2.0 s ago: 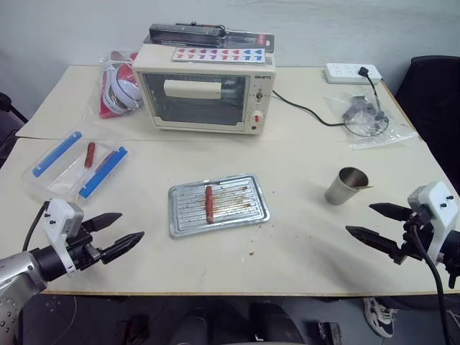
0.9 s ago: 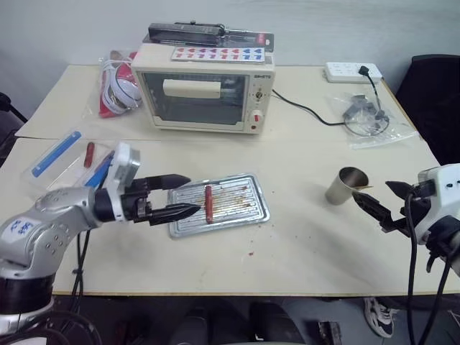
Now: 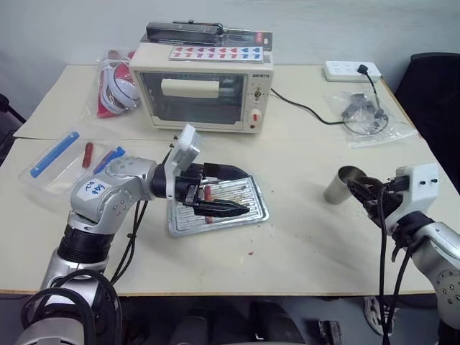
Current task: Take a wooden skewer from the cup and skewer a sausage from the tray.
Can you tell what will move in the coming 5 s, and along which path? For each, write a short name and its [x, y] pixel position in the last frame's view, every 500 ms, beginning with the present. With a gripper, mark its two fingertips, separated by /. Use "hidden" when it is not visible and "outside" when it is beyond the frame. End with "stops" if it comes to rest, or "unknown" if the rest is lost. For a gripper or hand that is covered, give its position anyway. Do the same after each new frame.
wooden skewer: [351, 188] [352, 188] [354, 184] [363, 166] [374, 143] [310, 145] [256, 146] [249, 150] [250, 147] [255, 147] [247, 148]
left gripper: [249, 175]/[250, 210] [253, 178]/[253, 213] [252, 173]/[253, 208] [243, 166]/[248, 198] [233, 157]/[242, 187] [224, 148]/[236, 179] [219, 144]/[231, 170] [231, 146]/[237, 160] [236, 148]/[240, 160] [239, 151]/[242, 157] [228, 153]/[231, 158]
right gripper: [347, 181]/[359, 178] [354, 178]/[357, 175] [356, 173]/[359, 170] [372, 146]/[374, 143] [391, 113]/[393, 109] [329, 120]/[331, 116] [277, 124]/[279, 120] [270, 127]/[272, 124] [272, 125]/[274, 121] [276, 124]/[278, 120] [275, 132]/[276, 123]

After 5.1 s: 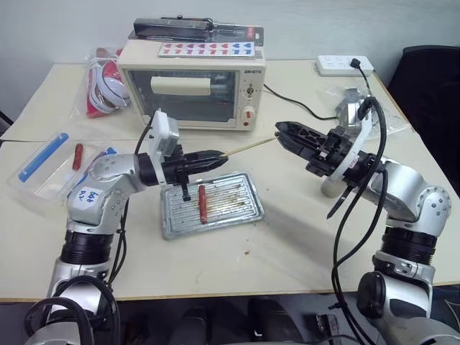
wooden skewer: [245, 148] [205, 163] [170, 171] [136, 178] [142, 176] [144, 172] [152, 172] [163, 174] [187, 190] [208, 202] [209, 200]
red sausage: [203, 204] [203, 205] [202, 205] [202, 206] [201, 205] [203, 206] [215, 201] [231, 195] [254, 197] [270, 205] [267, 200]
left gripper: [225, 153]/[229, 158] [187, 170]/[190, 174] [152, 180]/[155, 185] [116, 190]/[120, 195] [124, 187]/[126, 191] [126, 183]/[129, 187] [133, 180]/[136, 185] [143, 180]/[146, 185] [163, 191]/[166, 197] [179, 198]/[181, 206] [181, 196]/[183, 204]
right gripper: [275, 134]/[275, 124] [254, 161]/[255, 148] [222, 184]/[228, 168] [190, 206]/[201, 188] [197, 211]/[203, 201] [201, 211]/[205, 203] [214, 205]/[217, 197] [229, 200]/[233, 191] [256, 203]/[259, 191] [274, 211]/[277, 198] [271, 207]/[274, 194]

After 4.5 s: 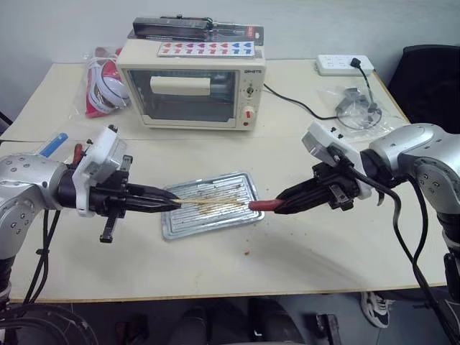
wooden skewer: [208, 202] [209, 200] [210, 198] [210, 197] [209, 196] [214, 195] [222, 195] [204, 184] [144, 166] [24, 160] [62, 177]
red sausage: [270, 205] [267, 200] [265, 197] [264, 198] [264, 199] [260, 198] [254, 197] [232, 179] [168, 149] [46, 139] [80, 158]
left gripper: [179, 198]/[181, 206] [181, 196]/[183, 204] [182, 194]/[184, 202] [182, 193]/[184, 201] [183, 191]/[184, 199] [188, 190]/[189, 198] [195, 190]/[197, 197] [181, 186]/[183, 192] [127, 178]/[130, 183] [16, 179]/[19, 183] [32, 171]/[42, 174]
right gripper: [274, 211]/[277, 198] [271, 207]/[274, 194] [269, 204]/[272, 191] [268, 205]/[272, 192] [268, 206]/[271, 192] [263, 205]/[267, 191] [258, 205]/[262, 190] [257, 199]/[255, 176] [254, 185]/[254, 152] [242, 180]/[242, 145] [241, 175]/[244, 141]

